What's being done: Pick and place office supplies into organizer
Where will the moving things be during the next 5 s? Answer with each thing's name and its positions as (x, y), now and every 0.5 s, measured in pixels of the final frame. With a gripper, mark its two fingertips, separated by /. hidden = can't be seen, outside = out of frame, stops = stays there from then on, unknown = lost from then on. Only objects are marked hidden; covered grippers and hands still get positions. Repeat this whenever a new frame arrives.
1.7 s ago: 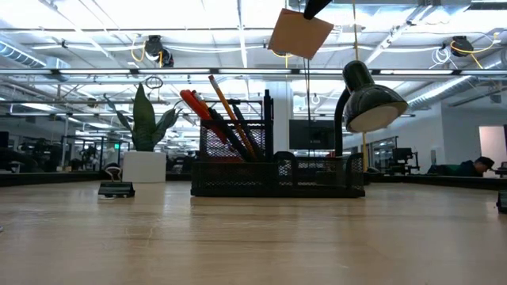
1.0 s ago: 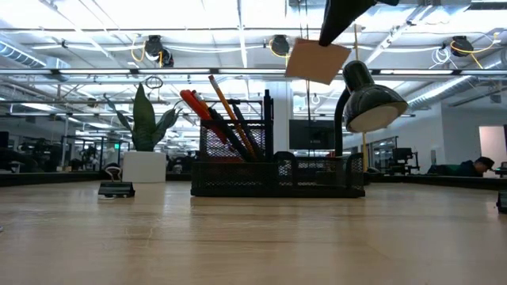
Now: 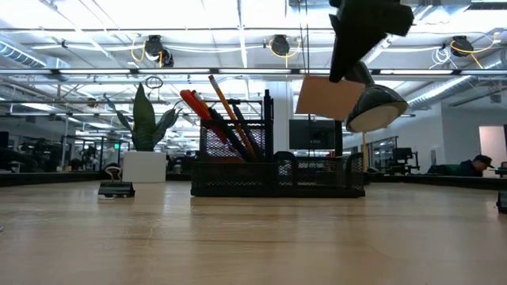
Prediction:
orange sticky note pad: (330, 97) (322, 105) (315, 112) (318, 120) (316, 126) (314, 135) (317, 148) (320, 159) (312, 160) (315, 166) (318, 172)
black robot gripper: (334, 82)/(336, 81) (327, 88)/(329, 87) (320, 95)/(322, 94) (321, 102)/(323, 101) (319, 109)/(322, 108) (318, 119)/(320, 118) (319, 132)/(322, 131) (321, 144)/(323, 144) (312, 146)/(314, 145) (314, 156)/(316, 155) (315, 166)/(317, 165)

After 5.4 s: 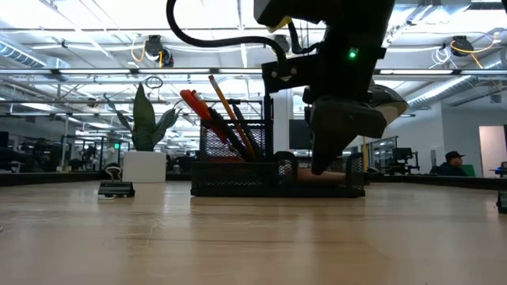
orange sticky note pad: (321, 177) (321, 180) (320, 184) (319, 187) stops
black robot gripper: (316, 174)/(318, 173) (315, 180)/(318, 179) (314, 185)/(317, 184) (314, 189)/(316, 187) (316, 190)/(316, 188) (320, 191)/(317, 187) (324, 177)/(318, 173) (344, 97)/(337, 95) outside outside outside

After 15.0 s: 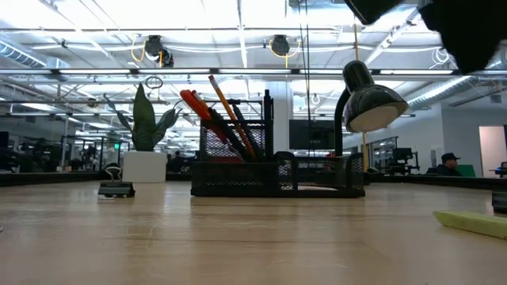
yellow sticky note pad: (486, 225) (486, 225) (486, 225) (486, 225) (486, 225) (486, 225) (486, 225) (484, 225) (481, 225) (477, 226) (473, 226)
black robot gripper: (466, 73)/(479, 67) (480, 122)/(491, 117) (499, 152)/(505, 149) (486, 173)/(497, 166) (480, 194)/(499, 195) (478, 202)/(505, 214) (471, 203)/(505, 214) (465, 204)/(504, 215) (462, 205)/(501, 216) (459, 205)/(497, 218) (455, 206)/(495, 217)

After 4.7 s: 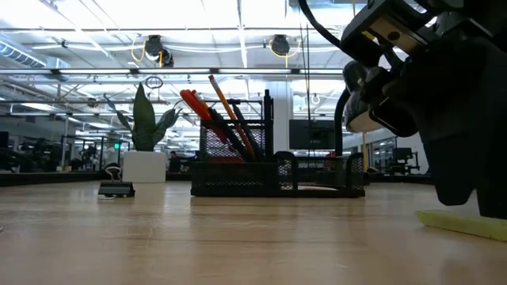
yellow sticky note pad: (474, 226) (472, 226) (472, 226) (459, 228) (448, 230) stops
black robot gripper: (452, 205)/(493, 217) (457, 207)/(496, 218) (459, 207)/(495, 218) (423, 178)/(420, 154) (363, 134)/(340, 79) (380, 113)/(391, 71) (409, 98)/(453, 71) (416, 146)/(475, 135) (424, 145)/(485, 150) (442, 135)/(499, 148) (444, 133)/(503, 148)

